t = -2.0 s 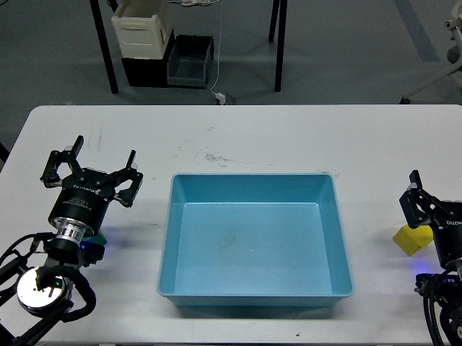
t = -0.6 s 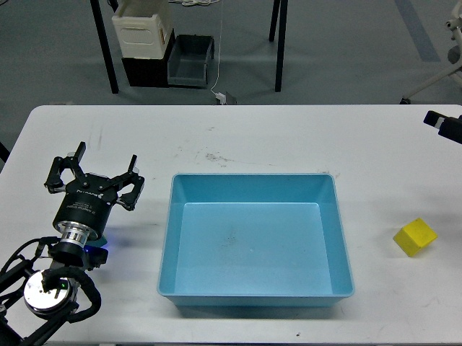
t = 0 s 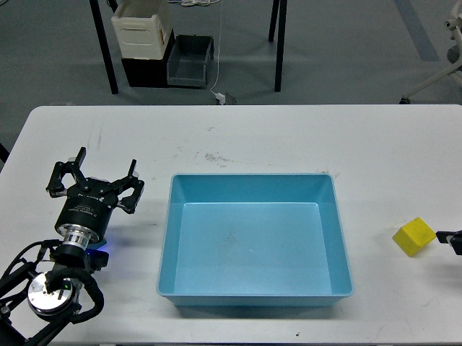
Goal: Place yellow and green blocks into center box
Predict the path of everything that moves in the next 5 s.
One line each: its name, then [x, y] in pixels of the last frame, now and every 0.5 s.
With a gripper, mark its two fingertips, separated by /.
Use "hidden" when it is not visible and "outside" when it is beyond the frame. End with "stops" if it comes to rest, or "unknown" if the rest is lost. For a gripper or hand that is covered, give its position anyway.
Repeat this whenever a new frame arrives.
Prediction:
yellow block: [414, 236] [414, 236] [414, 236] [415, 236] [389, 159] [326, 173] [282, 226] [276, 238] stops
left gripper: [84, 148]/[134, 160] [84, 150]/[134, 161] [81, 152]/[132, 163] [80, 152]/[130, 163] [79, 151]/[129, 163] [78, 150]/[128, 162] [60, 143]/[112, 154] [18, 125]/[64, 133] [3, 54]/[19, 46] [62, 34]/[70, 15] [144, 156]/[167, 187]
right gripper: [437, 236]/[461, 212] [414, 244]/[442, 219] [404, 246]/[432, 221] [401, 243]/[426, 223] [375, 167]/[401, 149] [315, 185]/[333, 159] [275, 239]/[287, 211] [263, 244]/[275, 209] [196, 122]/[221, 102] [281, 9]/[293, 31] [419, 89]/[452, 56]

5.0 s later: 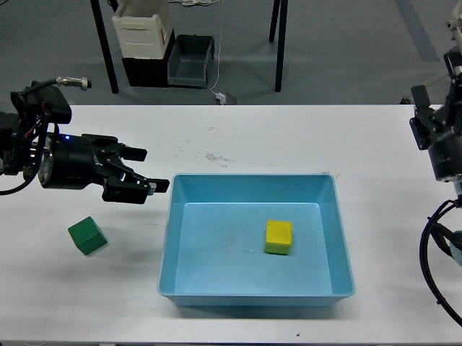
green block: [87, 236] [87, 236] [87, 236] [87, 236] [87, 236] [82, 234] [114, 176] [217, 157] [237, 225] [226, 243] [222, 243]
left gripper: [146, 154]/[168, 185] [106, 188]/[126, 223] [90, 203]/[110, 236] [75, 214]/[97, 245] [82, 221]/[100, 245] [76, 220]/[95, 240] [107, 166]/[127, 181] [211, 144]/[227, 164] [239, 211]/[242, 239] [233, 222]/[235, 254] [256, 159]/[269, 178]
right gripper: [417, 87]/[452, 53] [460, 134]/[461, 122] [461, 136]/[461, 125] [461, 142]/[461, 131] [461, 143]/[461, 132] [461, 143]/[461, 132] [461, 146]/[461, 135] [461, 150]/[461, 140] [461, 153]/[461, 142] [460, 153]/[461, 142] [454, 139]/[461, 129]

